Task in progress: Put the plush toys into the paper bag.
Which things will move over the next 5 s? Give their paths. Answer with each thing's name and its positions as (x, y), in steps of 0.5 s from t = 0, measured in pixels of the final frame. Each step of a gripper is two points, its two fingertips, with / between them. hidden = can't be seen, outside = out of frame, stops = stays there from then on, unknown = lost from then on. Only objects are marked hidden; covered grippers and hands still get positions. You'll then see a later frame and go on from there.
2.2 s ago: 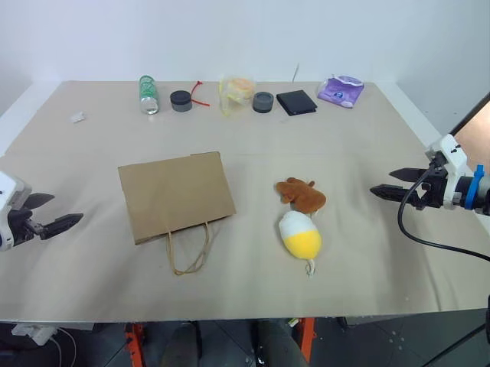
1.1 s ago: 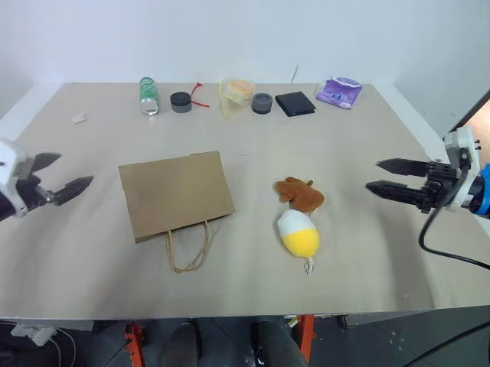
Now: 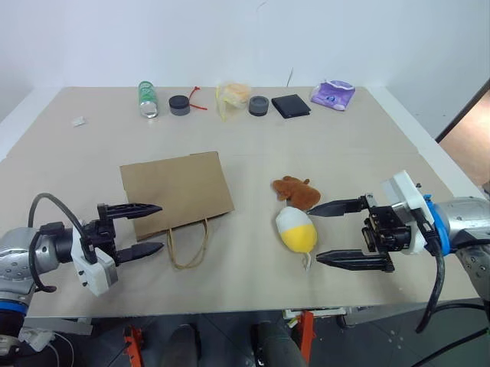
brown paper bag: (176, 196) (176, 196) (177, 191) (181, 183) (185, 183) (185, 182) (183, 176) (184, 174) (186, 174) stops
yellow and white plush toy: (298, 232) (298, 232) (298, 232) (296, 232) (292, 229) (289, 229) (289, 229) (289, 229) (288, 230) (286, 232) (255, 193)
left gripper: (163, 209)/(164, 245) (181, 221)/(180, 248) (194, 215)/(192, 230) (203, 192)/(202, 196) (208, 174)/(207, 177) (181, 133)/(184, 136) (166, 100)/(169, 103) (175, 114)/(179, 117) (182, 127)/(186, 129) (188, 137)/(191, 139) (191, 135)/(194, 138)
right gripper: (306, 213)/(315, 258) (306, 211)/(313, 256) (299, 206)/(302, 247) (265, 200)/(264, 221) (214, 191)/(213, 194) (196, 199)/(195, 202) (197, 207)/(196, 210) (197, 186)/(196, 189) (236, 198)/(234, 208) (285, 219)/(281, 238) (255, 189)/(251, 194)

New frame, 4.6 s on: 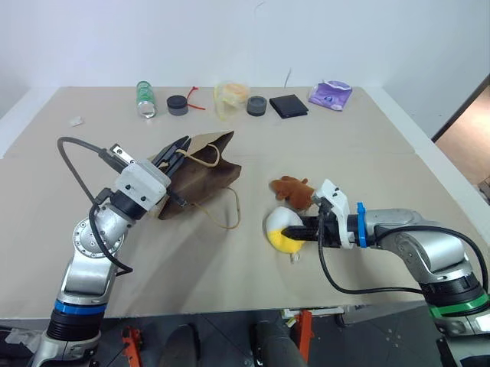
brown paper bag: (190, 175) (189, 176) (189, 175) (193, 177) (196, 179) (192, 177) (183, 173) (177, 171) (179, 171) stops
yellow and white plush toy: (285, 230) (247, 184) (201, 177) (204, 177) (206, 180) (200, 180) (194, 178) (193, 180) (192, 180) (190, 179) (194, 173)
brown plush animal: (297, 193) hidden (297, 193) (297, 193) (296, 193) (255, 183) (210, 172) (191, 167) (191, 167) (187, 170) (181, 181)
left gripper: (188, 135)/(191, 138) (192, 135)/(195, 138) (193, 134)/(196, 137) (193, 132)/(196, 135) (190, 130)/(194, 132) (186, 127)/(189, 129) (184, 125)/(187, 128) (184, 125)/(187, 127) (181, 124)/(184, 126) stops
right gripper: (283, 223)/(281, 232) (248, 180)/(243, 185) (201, 171)/(195, 175) (248, 164)/(235, 178) (290, 176)/(280, 189) (259, 179)/(255, 186) (212, 168)/(209, 175) (196, 158)/(189, 171) (224, 185)/(215, 215) (226, 210)/(218, 247) (223, 200)/(220, 217)

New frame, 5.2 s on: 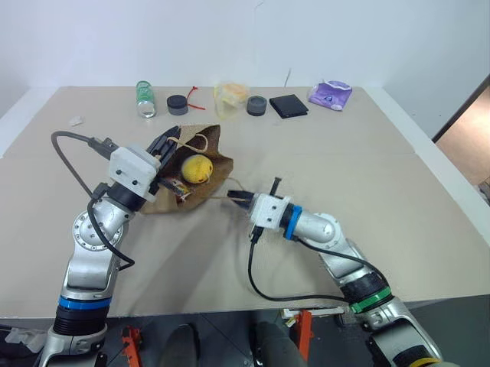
brown paper bag: (183, 171) (196, 175) (199, 179) (198, 180) (197, 178) (194, 174) (195, 175) (203, 184) (221, 215) (228, 227) (226, 229)
yellow and white plush toy: (197, 169) (214, 171) (217, 173) (215, 172) (215, 172) hidden hidden hidden hidden hidden (250, 223)
brown plush animal: (178, 187) (197, 192) (197, 188) (197, 196) (197, 196) hidden hidden hidden hidden hidden hidden
left gripper: (178, 125)/(181, 128) (175, 120)/(178, 123) (152, 131)/(181, 147) (146, 170)/(175, 182) (154, 179)/(181, 198) (160, 175)/(188, 196) (168, 184)/(190, 197) (183, 195)/(185, 196) (189, 217)/(190, 219) (193, 231)/(194, 232) (134, 177)/(148, 195)
right gripper: (228, 191)/(227, 196) (235, 135)/(234, 138) (239, 129)/(222, 166) (253, 175)/(240, 194) (204, 189)/(202, 192) (187, 187)/(186, 190) (192, 182)/(190, 185) (227, 170)/(228, 178) (302, 155)/(310, 185) (328, 158)/(341, 202) (330, 159)/(335, 193)

